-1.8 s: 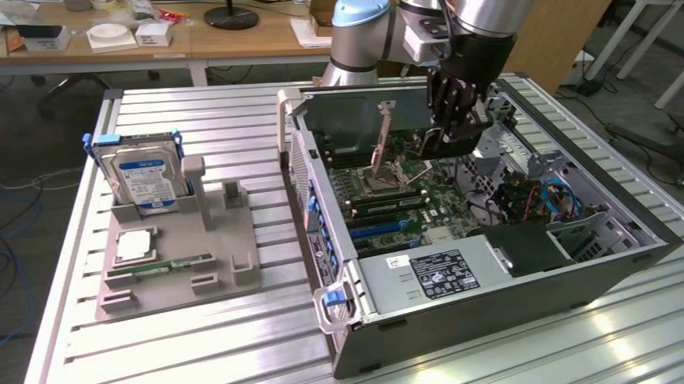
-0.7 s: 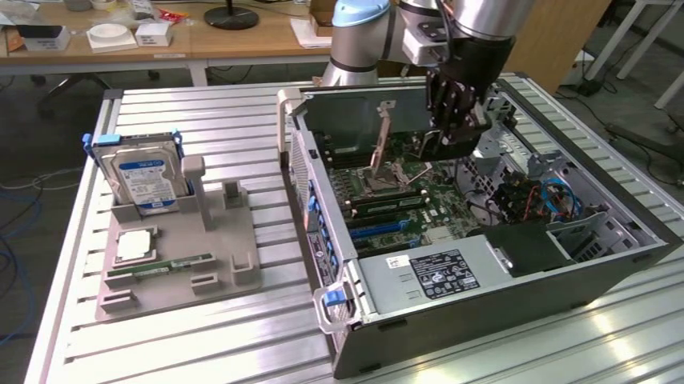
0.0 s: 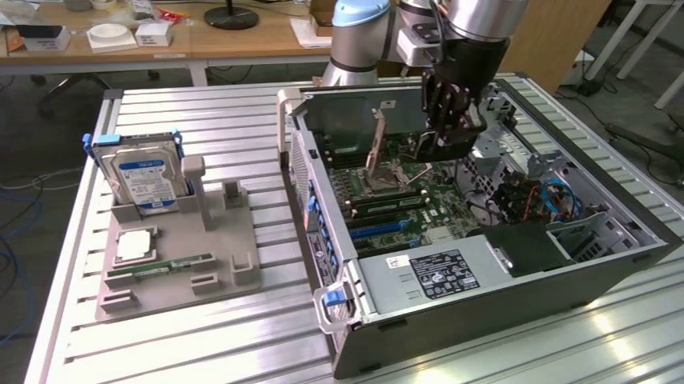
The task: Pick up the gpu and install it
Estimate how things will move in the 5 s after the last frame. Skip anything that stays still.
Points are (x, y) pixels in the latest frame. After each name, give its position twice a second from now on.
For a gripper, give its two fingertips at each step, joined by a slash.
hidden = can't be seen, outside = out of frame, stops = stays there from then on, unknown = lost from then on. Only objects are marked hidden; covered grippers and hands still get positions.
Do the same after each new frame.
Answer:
graphics card with metal bracket: (424, 147) (422, 150) (421, 152) (420, 154) (421, 157) (420, 159) (419, 163) (417, 168) (414, 172) (410, 176) (408, 180)
gripper: (429, 146)/(434, 153) (427, 147)/(432, 155) (428, 150)/(433, 158) (426, 152)/(431, 160) (426, 154)/(431, 162) (427, 157)/(431, 165) (422, 160)/(427, 168) (423, 165)/(428, 174) (417, 169)/(422, 177) (415, 173)/(419, 182) (412, 177)/(417, 185)

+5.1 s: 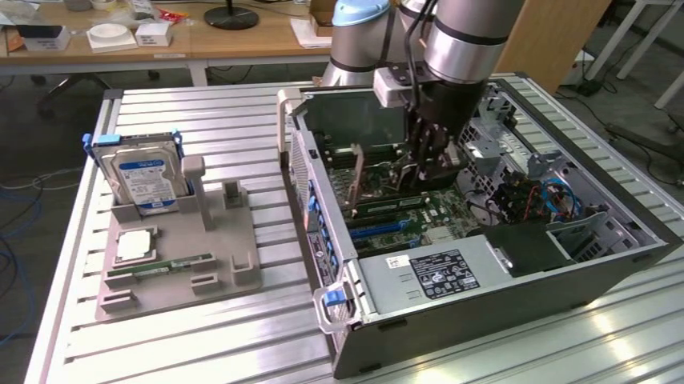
graphics card with metal bracket: (407, 180) (405, 184) (402, 187) (399, 190) (396, 194) (394, 197) (391, 199) (389, 202) stops
gripper: (412, 177)/(417, 186) (408, 180)/(413, 189) (407, 183)/(411, 192) (403, 187)/(407, 195) (400, 190)/(404, 199) (396, 194)/(400, 203) (394, 198)/(398, 206) (392, 201)/(396, 209) stops

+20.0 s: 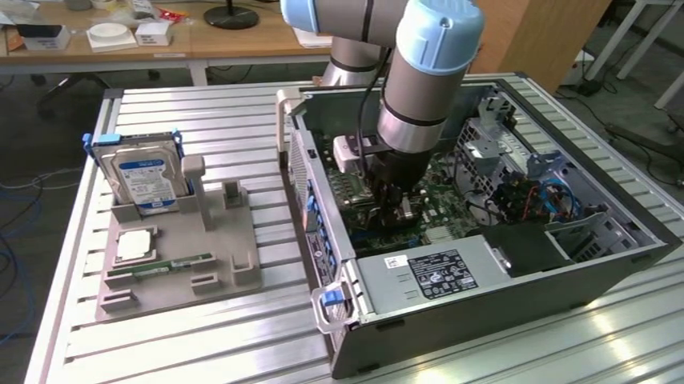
gripper: (377, 219)/(381, 228) (378, 213)/(383, 225) (380, 207)/(385, 219) (382, 199)/(388, 211) (384, 192)/(390, 205) (385, 194)/(389, 203) (380, 198)/(380, 198) (380, 193)/(380, 193) (373, 193)/(373, 193) (363, 194)/(363, 194) (356, 190)/(356, 190)

